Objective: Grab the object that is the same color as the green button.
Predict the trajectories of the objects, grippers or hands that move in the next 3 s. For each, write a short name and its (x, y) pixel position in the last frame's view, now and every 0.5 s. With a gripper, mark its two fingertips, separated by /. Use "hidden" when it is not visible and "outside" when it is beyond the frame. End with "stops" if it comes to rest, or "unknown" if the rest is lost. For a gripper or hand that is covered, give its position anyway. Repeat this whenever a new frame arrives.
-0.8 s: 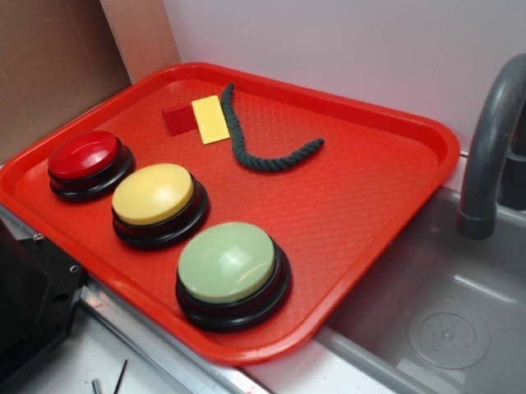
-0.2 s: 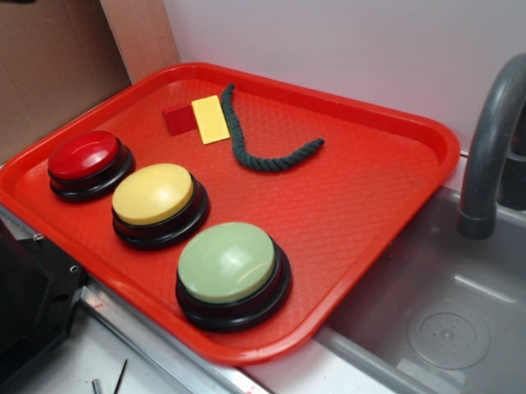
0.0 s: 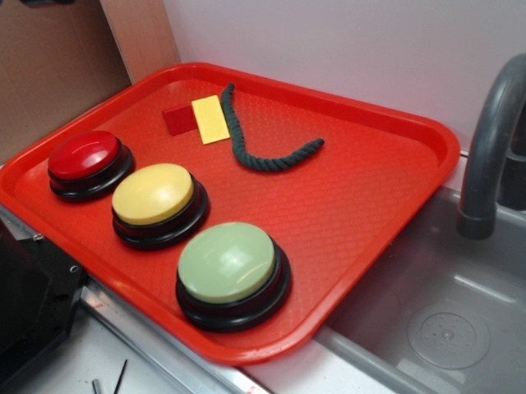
robot's right gripper: outside/(63, 2) (78, 48)/(155, 24) (161, 103)/(223, 74) (201, 155)/(257, 131) (229, 157)/(274, 137) (245, 150)/(267, 141) (241, 128)/(258, 124)

